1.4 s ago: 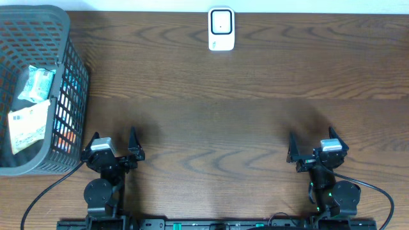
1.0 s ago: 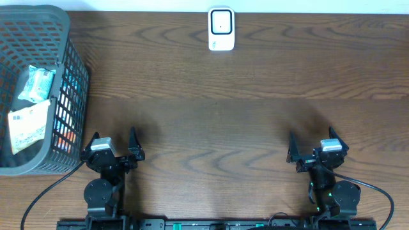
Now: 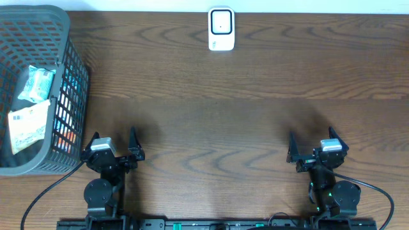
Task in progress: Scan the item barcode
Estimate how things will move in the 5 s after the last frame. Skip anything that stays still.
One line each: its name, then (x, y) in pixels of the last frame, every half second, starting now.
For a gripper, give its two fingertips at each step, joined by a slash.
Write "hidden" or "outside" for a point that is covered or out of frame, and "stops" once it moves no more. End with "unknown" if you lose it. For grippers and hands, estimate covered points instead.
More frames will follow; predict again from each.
white snack bag: (29, 127) (29, 127) (29, 127) (29, 127) (29, 127) (29, 127) (29, 127) (29, 127) (29, 127) hidden (32, 80)
robot's left gripper: (98, 134)/(131, 129) (98, 134)/(131, 128) (112, 134)/(144, 134) (104, 132)/(139, 133) (113, 93)/(149, 100) (95, 53)/(135, 55) outside (22, 145)/(23, 113) (46, 140)/(49, 110) (48, 120)/(48, 118) outside

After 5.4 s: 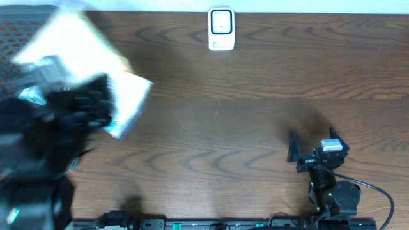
white snack bag: (82, 72) (202, 109) (206, 114) (208, 119) stops
small teal packet: (38, 85) (38, 85) (38, 85) (38, 85) (38, 85) (38, 85) (24, 83) (56, 80) (155, 92) (186, 116) (183, 111)
robot's left gripper: (116, 78)/(118, 77) (200, 113)/(202, 113) (168, 67)/(201, 71) outside/(1, 30) (25, 100)/(39, 73) (36, 97)/(42, 87) (30, 93)/(31, 91) (36, 73)/(39, 70) (156, 105)/(158, 104) (180, 117)/(183, 115) (137, 79)/(165, 60)

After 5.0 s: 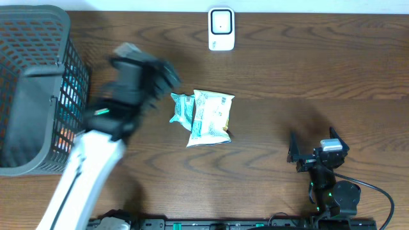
small orange box: (65, 137) (65, 137) (65, 137) (67, 139) (69, 141) hidden hidden hidden hidden (244, 110) (244, 110)
robot's left gripper: (137, 79)/(165, 60) outside (42, 142)/(52, 112) (59, 153)/(73, 125) (63, 160)/(77, 133) (68, 154)/(76, 139) outside (140, 65)/(157, 57) (231, 100)/(247, 100) (227, 87)/(257, 87) outside

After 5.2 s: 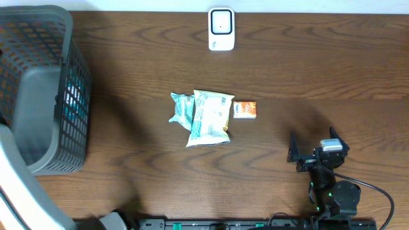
teal mouthwash bottle: (72, 100) (71, 99) (70, 99) (67, 98) (63, 97) (59, 96) (19, 51) (65, 42) (188, 59) (253, 86) (261, 88)
robot's left gripper: outside (17, 82)/(51, 75) (47, 94)/(75, 91) (62, 102)/(88, 101) (66, 104)/(84, 103) (52, 100)/(72, 97) (3, 65)/(31, 58) (72, 56)/(96, 51) (184, 70)/(204, 76) (245, 90)/(263, 95) (254, 102)/(272, 103)

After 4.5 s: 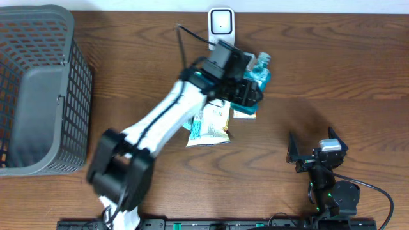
teal mouthwash bottle: (253, 86) (261, 88) (268, 91) (275, 93) stops
robot's left gripper: (245, 90)/(263, 95) (254, 102)/(272, 103) (253, 94)/(272, 92) (235, 79)/(266, 78) outside (18, 9)/(89, 15) outside/(32, 84) outside outside outside outside/(10, 184)
robot's right gripper: (291, 132)/(326, 128) (291, 132)/(326, 128) (291, 132)/(326, 128) (291, 132)/(326, 128) (291, 132)/(326, 128) (268, 146)/(293, 132) (263, 160)/(279, 136) (282, 130)/(312, 128) (269, 107)/(295, 102) (255, 80)/(286, 69) (253, 83)/(278, 70)

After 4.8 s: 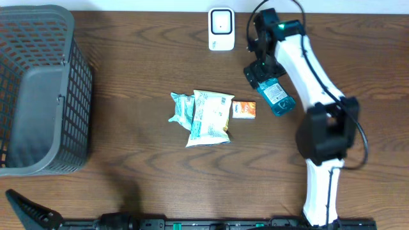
teal mouthwash bottle: (275, 93) (273, 94) (271, 95) (271, 92) (277, 78) (283, 64) (302, 47) (313, 39) (313, 39) (313, 39) (312, 43)
robot's left gripper: outside/(7, 190) outside/(32, 167) outside/(38, 163) outside/(38, 163) outside/(32, 165) outside/(28, 167) outside/(26, 168) outside/(30, 166) outside/(45, 161) outside/(54, 154) (18, 166)/(70, 145)
robot's right gripper: (254, 85)/(281, 72) (257, 76)/(279, 68) (256, 80)/(260, 78) (259, 66)/(264, 65) (275, 39)/(282, 38) (287, 42)/(294, 43) (299, 68)/(299, 68) (300, 59)/(323, 79) (330, 49)/(338, 71) (333, 23)/(335, 31) (318, 26)/(318, 26)

